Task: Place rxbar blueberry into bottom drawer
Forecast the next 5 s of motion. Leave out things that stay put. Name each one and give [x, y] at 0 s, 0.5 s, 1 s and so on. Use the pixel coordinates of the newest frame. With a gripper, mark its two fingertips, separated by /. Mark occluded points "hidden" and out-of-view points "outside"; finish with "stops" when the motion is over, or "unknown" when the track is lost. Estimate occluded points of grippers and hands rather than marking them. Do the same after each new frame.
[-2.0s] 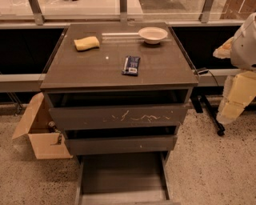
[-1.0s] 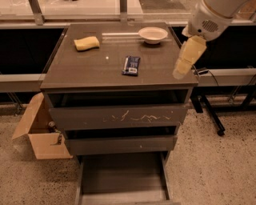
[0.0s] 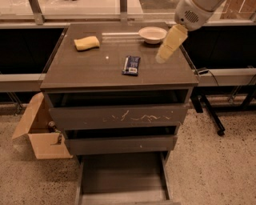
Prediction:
robot gripper with yellow fingers: [159, 61]/[175, 26] [143, 51]/[166, 25] [126, 42]/[157, 24] [120, 43]/[157, 27] [110, 44]/[157, 34] [103, 45]/[152, 44] [97, 46]/[146, 56] [100, 52]/[144, 70] [101, 55]/[144, 75] [103, 57]/[147, 74] [105, 57]/[151, 69]

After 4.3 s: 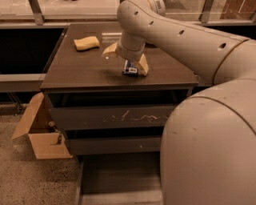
dark blue rxbar blueberry: [131, 66] [131, 66] [131, 66] [131, 66] [131, 66] [131, 66] [131, 64] [131, 62] [129, 56] [127, 49] [125, 48]
robot gripper with yellow fingers: [102, 56]/[146, 76] [104, 57]/[150, 70] [106, 57]/[154, 65] [109, 59]/[156, 63] [112, 64]/[154, 67] [116, 69]/[152, 70] [119, 70]/[148, 70] [122, 68]/[142, 67] [121, 62]/[139, 61] [120, 54]/[138, 52] [118, 52]/[136, 51]

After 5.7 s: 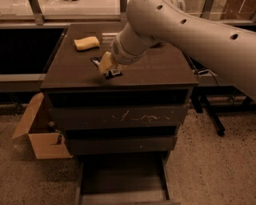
dark blue rxbar blueberry: [106, 68] [100, 76] [95, 80] [91, 105] [93, 131] [93, 134] [94, 145] [99, 155] [105, 165] [112, 173] [122, 177]
robot gripper with yellow fingers: [102, 74]/[114, 68] [97, 83]/[107, 75] [93, 88]/[102, 79] [90, 112]/[98, 103] [94, 138]/[100, 128] [94, 141]/[100, 132] [95, 151]/[100, 142] [101, 161]/[106, 152] [107, 171]/[112, 162] [115, 179]/[119, 170] [126, 183]/[129, 174]

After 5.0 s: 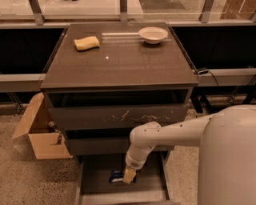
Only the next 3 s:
dark blue rxbar blueberry: [122, 177] [128, 178] [130, 179] [126, 180] [123, 181] [121, 182] [119, 182]
robot gripper with yellow fingers: [126, 183]/[129, 174] [133, 184]/[134, 176] [135, 184]/[136, 176] [130, 185]/[130, 177] [127, 185]/[127, 178] [125, 185]/[124, 178] [123, 186]/[122, 179]

